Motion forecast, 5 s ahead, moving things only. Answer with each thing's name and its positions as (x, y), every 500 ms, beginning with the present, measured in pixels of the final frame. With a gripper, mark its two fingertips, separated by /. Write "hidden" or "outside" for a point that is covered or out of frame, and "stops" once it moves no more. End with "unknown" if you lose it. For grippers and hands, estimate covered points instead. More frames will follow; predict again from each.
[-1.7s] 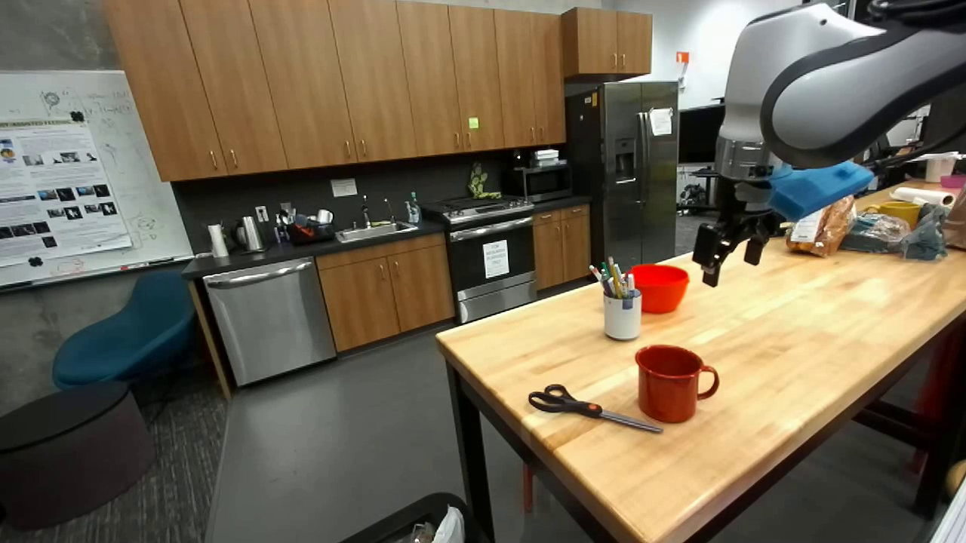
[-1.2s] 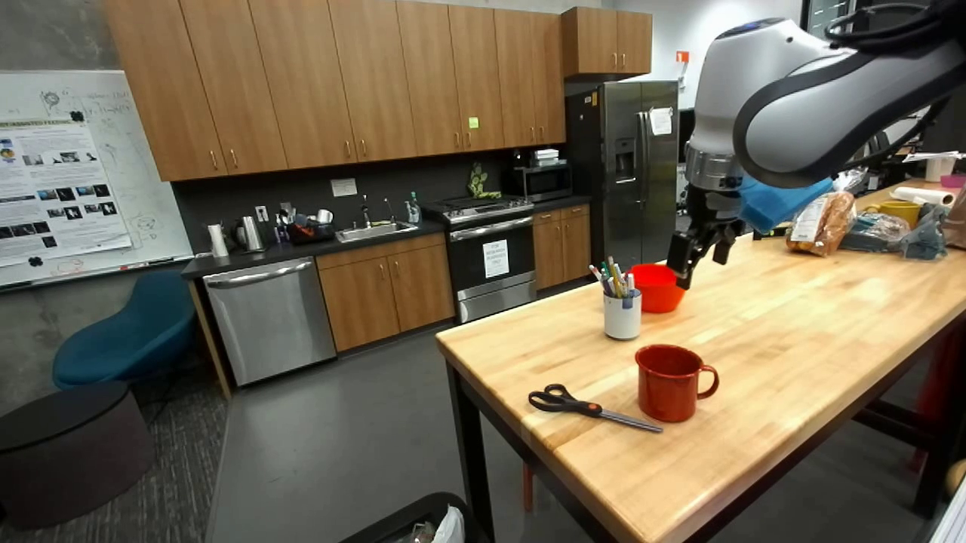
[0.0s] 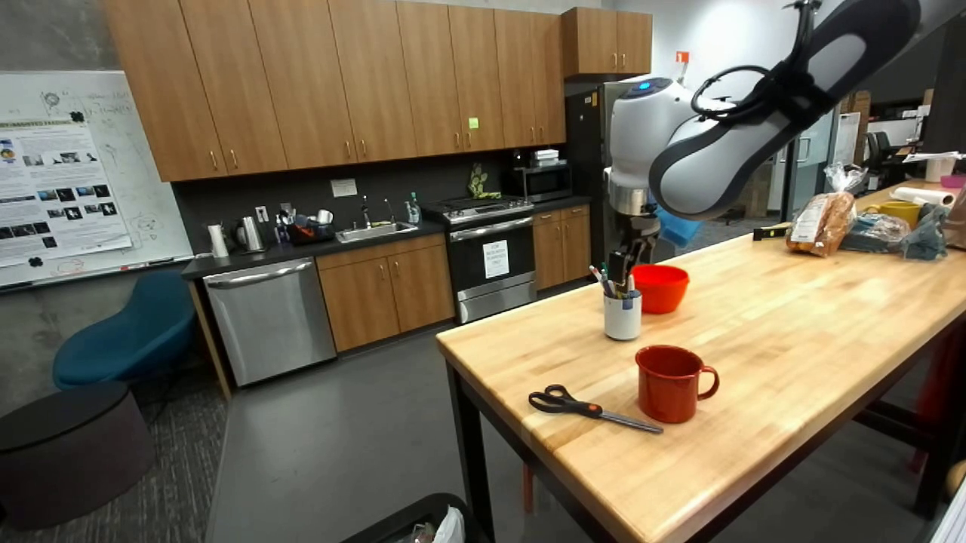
black and green marker: (622, 305) (624, 305) (626, 301) (635, 273) (643, 246) (664, 252) (674, 295) (676, 338) (674, 380) stops
gripper: (644, 264)/(623, 291) (634, 276)/(623, 290) (635, 288)/(631, 293) (641, 267)/(637, 271) (647, 233)/(643, 237) (676, 223)/(672, 226) (683, 267)/(680, 271) (685, 305)/(683, 309) (679, 303)/(672, 317) (660, 253)/(645, 280) (650, 257)/(633, 284)

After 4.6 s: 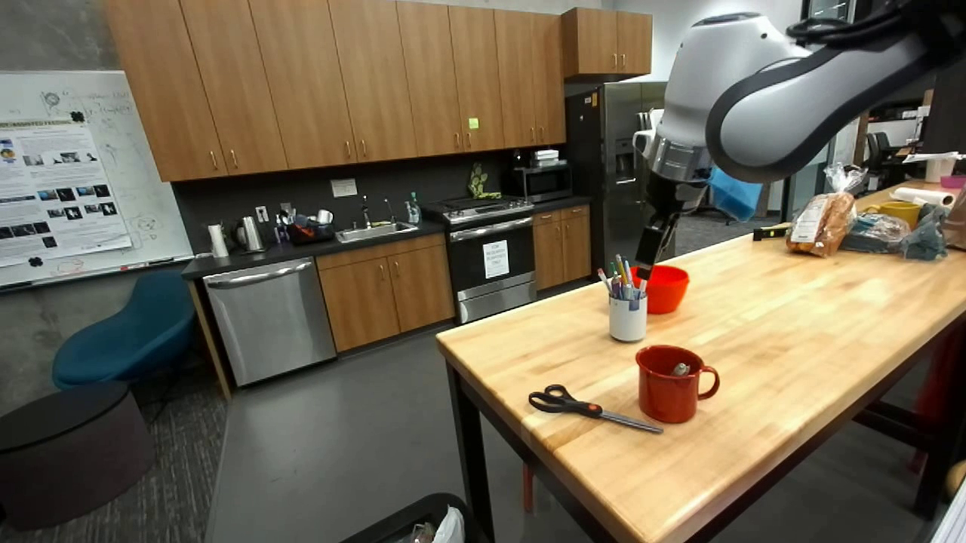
yellow pencil: (629, 297) (629, 297) (629, 297) (629, 297) (635, 294) (635, 286) (641, 267) (646, 248) (659, 248) (674, 278) (690, 308)
gray marker with blue cap: (625, 294) (625, 294) (625, 295) (626, 296) (632, 294) (630, 284) (635, 262) (641, 241) (649, 246) (663, 277) (676, 309)
gray marker with navy cap: (619, 297) (619, 297) (619, 297) (619, 297) (631, 294) (633, 285) (638, 265) (644, 244) (654, 245) (668, 277) (682, 308)
gripper: (658, 251)/(642, 278) (648, 259)/(631, 286) (646, 263)/(627, 290) (645, 278)/(632, 296) (639, 286)/(633, 294) (636, 272)/(629, 280) (641, 248)/(634, 257) (643, 226)/(635, 234) (655, 231)/(646, 237) (673, 259)/(665, 266) (682, 285)/(675, 293)

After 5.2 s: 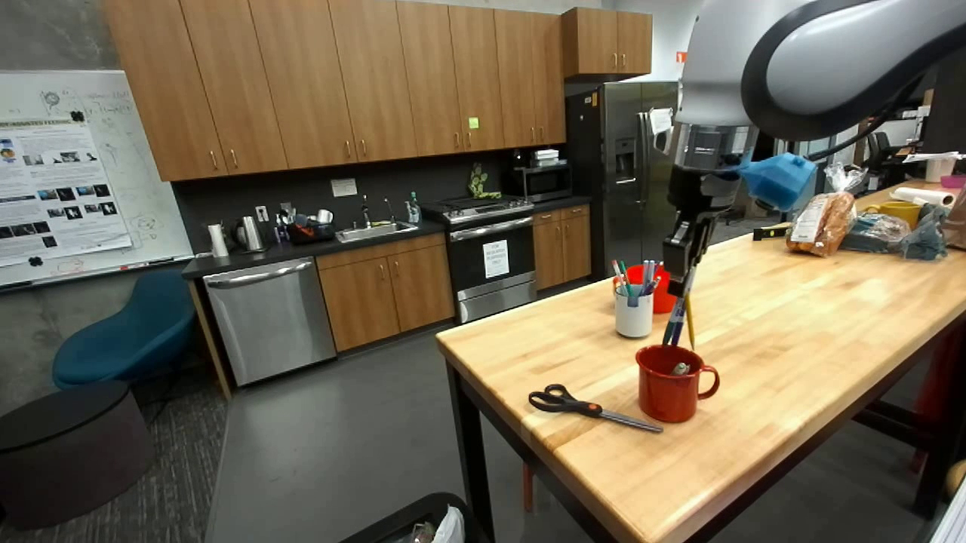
yellow pencil: (690, 309) (685, 316) (675, 326) (645, 351) (648, 351) (648, 351) (648, 351) (648, 351) (649, 354) stops
gray marker with blue cap: (676, 311) (674, 319) (666, 326) (658, 331) (679, 362) stops
gray marker with navy cap: (682, 309) (679, 317) (670, 324) (686, 359) stops
gripper: (681, 288)/(674, 296) (677, 294)/(671, 302) (669, 305)/(663, 314) (670, 292)/(656, 313) (680, 273)/(661, 297) (682, 269)/(661, 293) (667, 285)/(646, 308) (654, 307)/(637, 333) (647, 319)/(632, 346) (640, 329)/(630, 349) (633, 338)/(632, 341)

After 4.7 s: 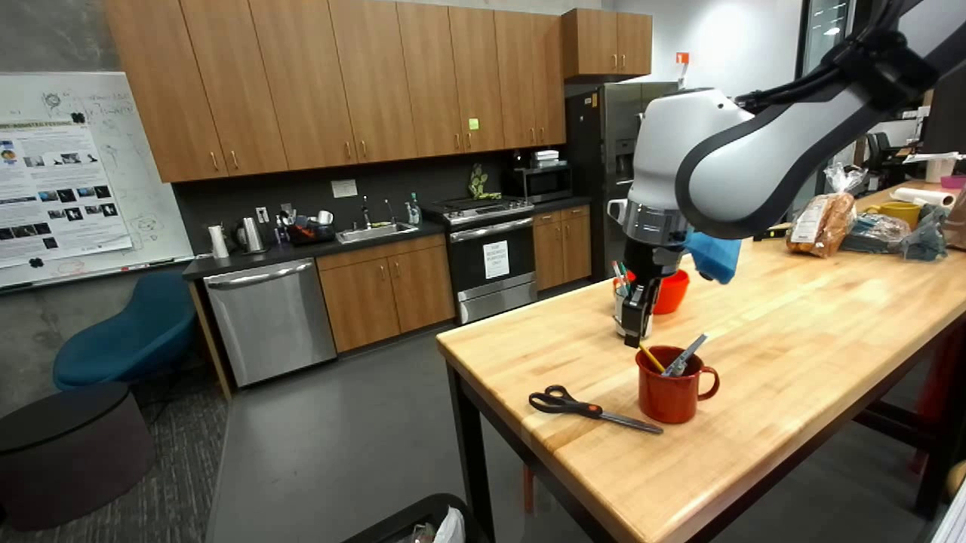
gripper: (637, 334)/(630, 346) (635, 337)/(634, 339) (642, 325)/(640, 327) (642, 311)/(637, 317) (647, 295)/(636, 308) (655, 255)/(633, 268) (667, 240)/(636, 256) (659, 239)/(633, 261) (652, 240)/(633, 266) (656, 247)/(644, 273) (652, 258)/(642, 282)

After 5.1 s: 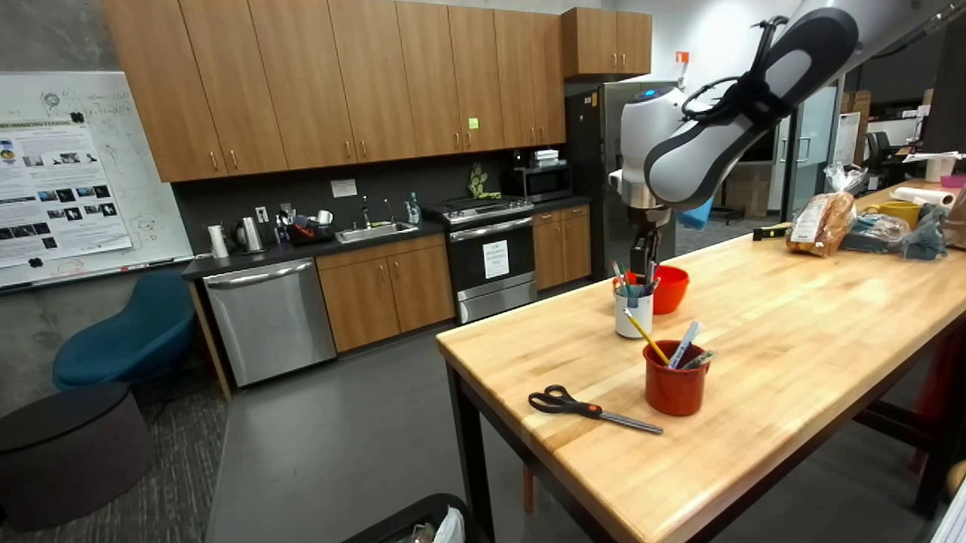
gray marker with purple cap: (642, 294) (640, 293) (637, 282) (637, 268) (640, 251) (663, 258) (671, 292) (672, 311) (671, 310) (674, 308) (684, 333)
gripper: (651, 260)/(642, 283) (645, 272)/(642, 280) (638, 266)/(636, 269) (638, 251)/(637, 254) (642, 227)/(640, 230) (669, 224)/(667, 227) (674, 263)/(672, 266) (678, 283)/(676, 286) (677, 284)/(675, 286) (681, 276)/(679, 278) (688, 299)/(687, 302)

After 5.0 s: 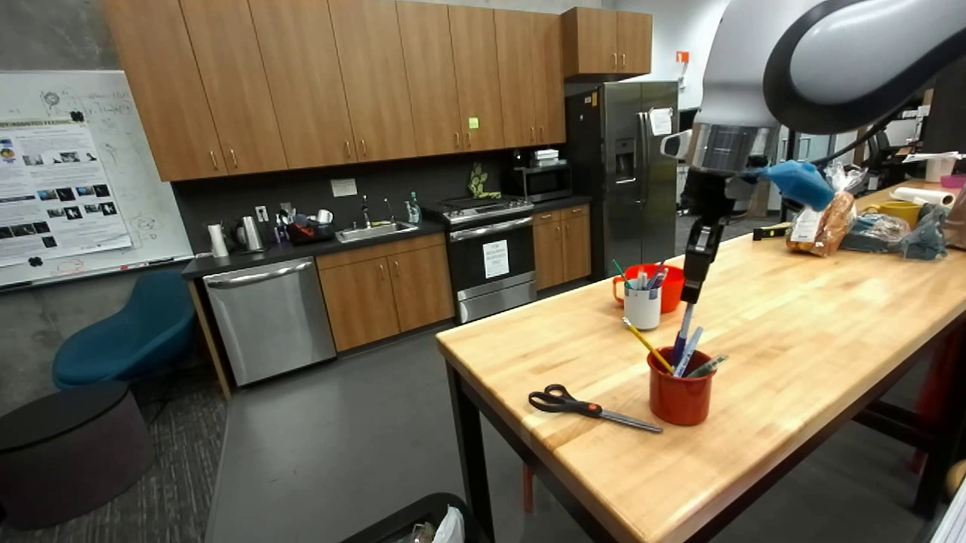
gray marker with purple cap: (684, 333) (691, 372) stops
gray marker with red cap: (642, 296) (642, 296) (642, 296) (642, 296) (642, 296) (642, 296) (640, 294) (643, 278) (647, 261) (651, 262) (665, 281)
gray marker with green cap: (634, 290) (634, 290) (634, 290) (634, 290) (634, 290) (634, 290) (637, 288) (648, 273) (651, 268) (655, 328) (648, 356)
gripper: (688, 299)/(687, 302) (679, 294)/(672, 309) (675, 250)/(656, 269) (669, 243)/(646, 261) (657, 254)/(633, 273) (646, 271)/(634, 281) (639, 272)/(636, 274) (647, 253)/(644, 256) (650, 236)/(647, 238) (658, 234)/(655, 236) (673, 244)/(670, 247)

